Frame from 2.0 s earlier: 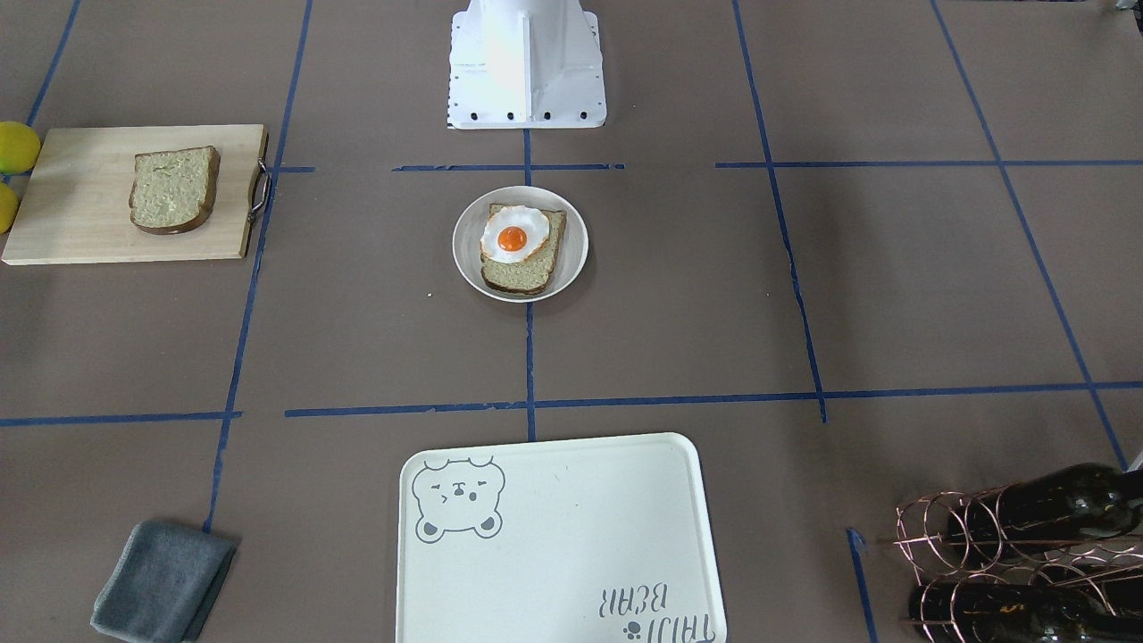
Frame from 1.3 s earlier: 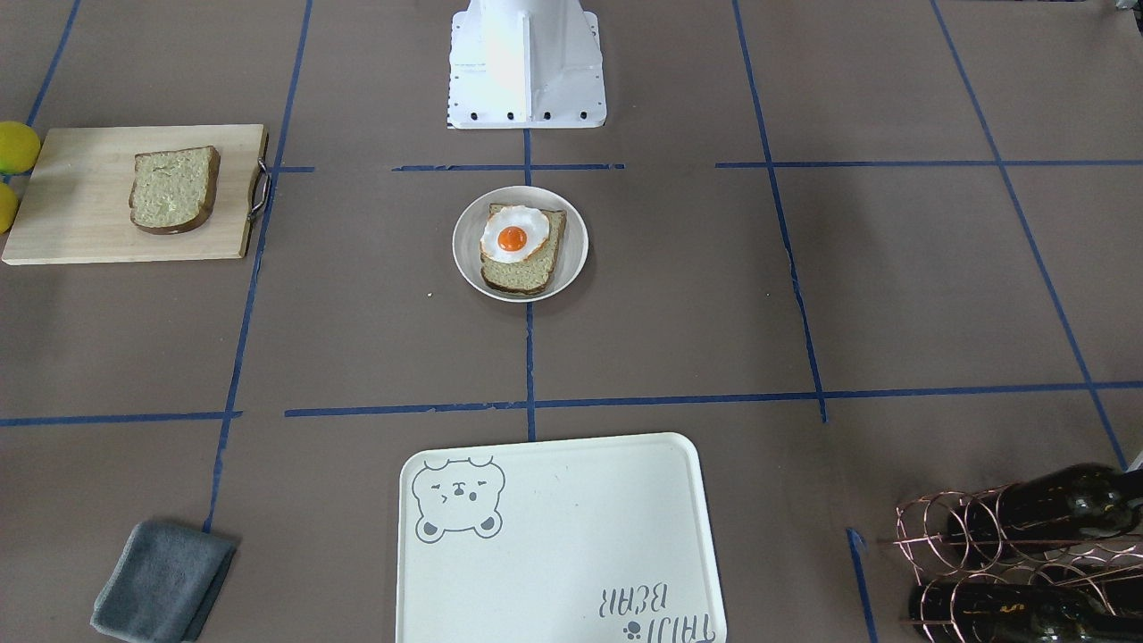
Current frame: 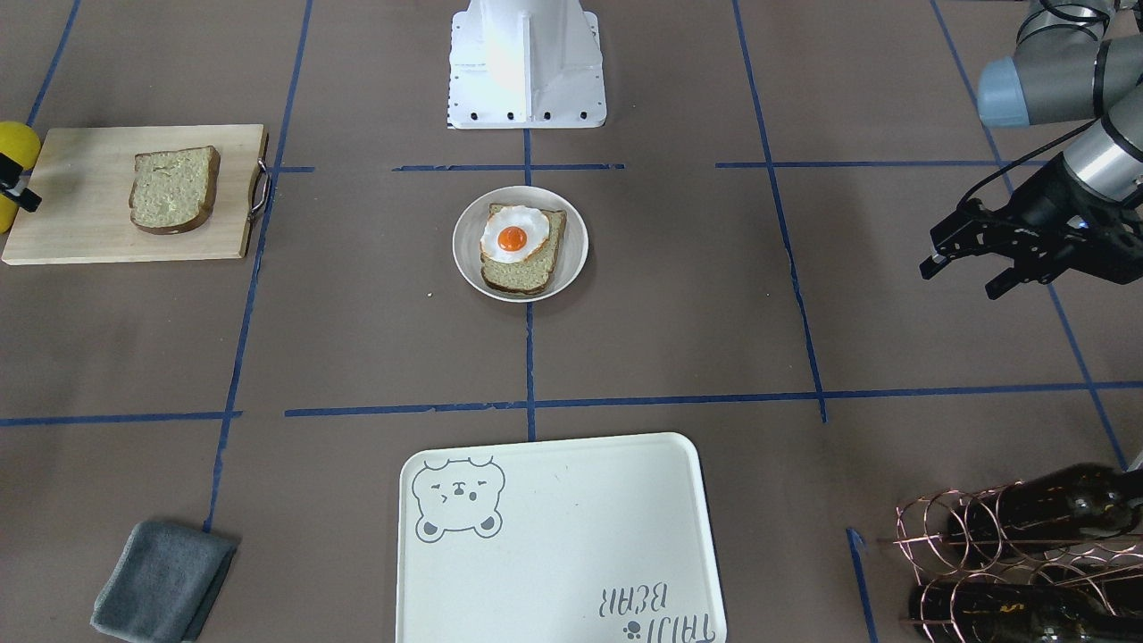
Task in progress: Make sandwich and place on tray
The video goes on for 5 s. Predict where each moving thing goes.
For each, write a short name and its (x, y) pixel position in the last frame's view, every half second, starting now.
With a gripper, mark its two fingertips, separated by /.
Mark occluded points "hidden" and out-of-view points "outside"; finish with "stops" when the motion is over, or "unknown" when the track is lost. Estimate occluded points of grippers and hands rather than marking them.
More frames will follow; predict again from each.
plain bread slice: (173, 189) (173, 189) (173, 189) (173, 189) (173, 189) (173, 189) (173, 189) (178, 190) (192, 192) (236, 198) (350, 214)
robot's left gripper: (987, 294)/(926, 275) (948, 295)/(889, 276) (927, 293)/(869, 275) (914, 292)/(856, 274) (914, 293)/(856, 275) (916, 295)/(858, 277) (916, 295)/(858, 278) (917, 296)/(858, 279) (914, 299)/(855, 283) (847, 304)/(789, 290) (760, 287)/(705, 276)
robot's right gripper: (34, 208)/outside (119, 207)/(69, 212) (152, 190)/(103, 197) (154, 184)/(111, 190) (153, 189)/(132, 192) (153, 189)/(133, 192) (150, 189)/(132, 191) (142, 190)/(140, 190) (148, 182)/(146, 182) (187, 191)/(186, 192) (291, 221)/(289, 222)

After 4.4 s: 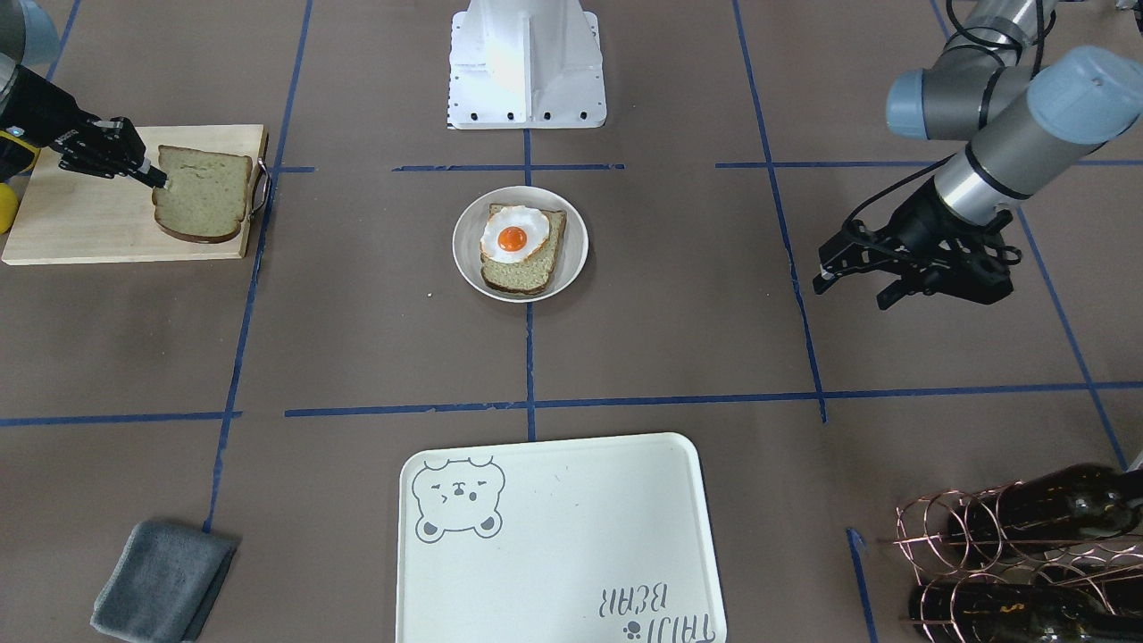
plain bread slice: (202, 193) (316, 209) (430, 226) (504, 235) (514, 235) (523, 234) (523, 234) (523, 234) (523, 234) (523, 234) (520, 271)
round white plate: (520, 243) (520, 243) (520, 243) (520, 243) (520, 243) (520, 243) (520, 243) (520, 243) (520, 243) (520, 243) (517, 279)
bread slice with fried egg: (521, 248) (521, 248) (521, 248) (521, 248) (521, 248) (521, 248) (521, 248) (521, 248) (521, 248) (521, 249) (519, 284)
robot's left gripper: (877, 304)/(818, 290) (785, 293)/(729, 281) (727, 279)/(672, 269) (722, 278)/(668, 269) (715, 277)/(661, 267) (685, 265)/(632, 253) (626, 246)/(583, 235) (608, 245)/(571, 235) (594, 247)/(571, 241) (579, 244)/(576, 244) (581, 246)/(578, 245)
robot's right gripper: (166, 185)/(164, 185) (254, 212)/(253, 213) (399, 232)/(397, 232) (483, 219)/(481, 220) (492, 220)/(489, 220) (496, 222)/(470, 228) (460, 234)/(409, 241) (442, 247)/(390, 252) (439, 249)/(386, 254) (437, 249)/(384, 254) (430, 252)/(378, 257)

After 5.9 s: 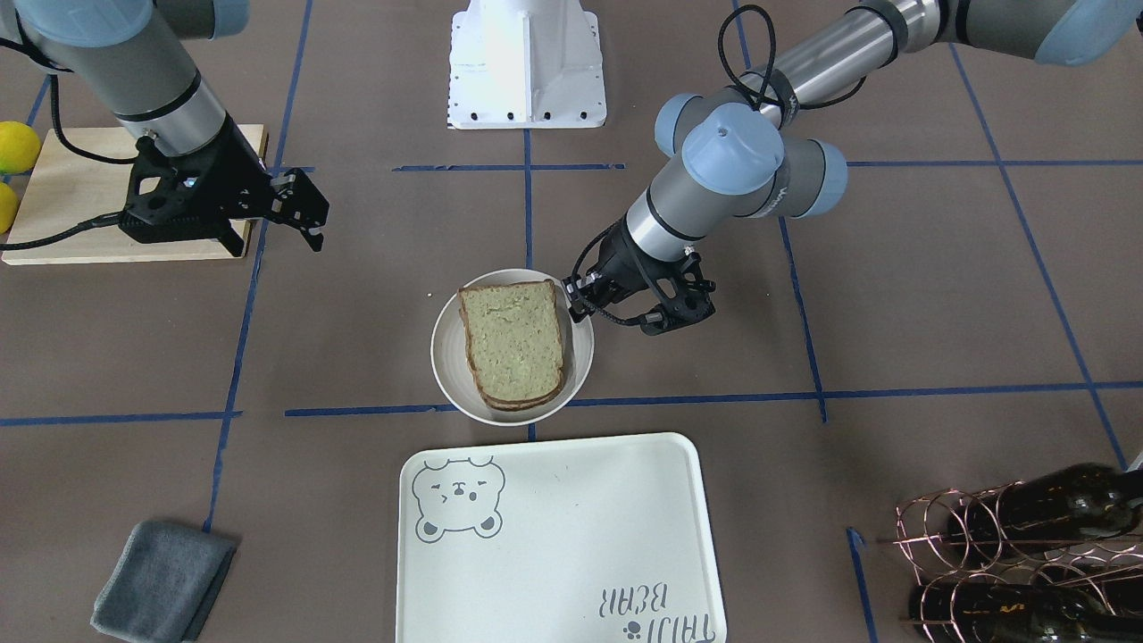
plain bread slice: (513, 341) (546, 446) (572, 526) (574, 537) (576, 548) stops
round white plate: (511, 347) (546, 453) (571, 535) (571, 544) (570, 553) stops
bread slice with fried egg: (514, 352) (547, 455) (571, 533) (569, 542) (567, 551) stops
robot's left gripper: (578, 317)/(576, 317) (598, 412)/(596, 414) (626, 481)/(624, 483) (618, 493)/(616, 495) (640, 471)/(601, 498) (708, 441)/(656, 466) (818, 381)/(756, 392) (970, 341)/(894, 340) (1114, 310)/(1033, 298) outside/(1111, 269) outside
robot's right gripper: (319, 247)/(246, 252) (241, 265)/(163, 273) (203, 272)/(123, 280) (187, 276)/(107, 284) (180, 278)/(100, 285) (173, 277)/(93, 284) (99, 281)/(14, 291) outside outside outside outside

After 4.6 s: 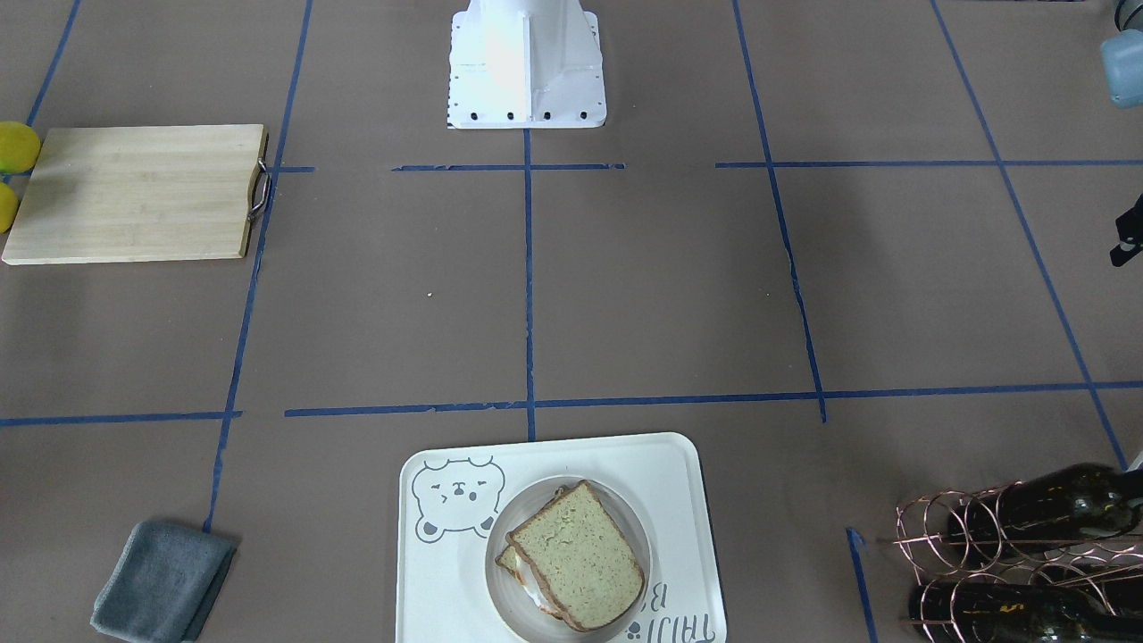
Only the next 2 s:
robot's left gripper: outside/(1117, 260) outside outside outside outside

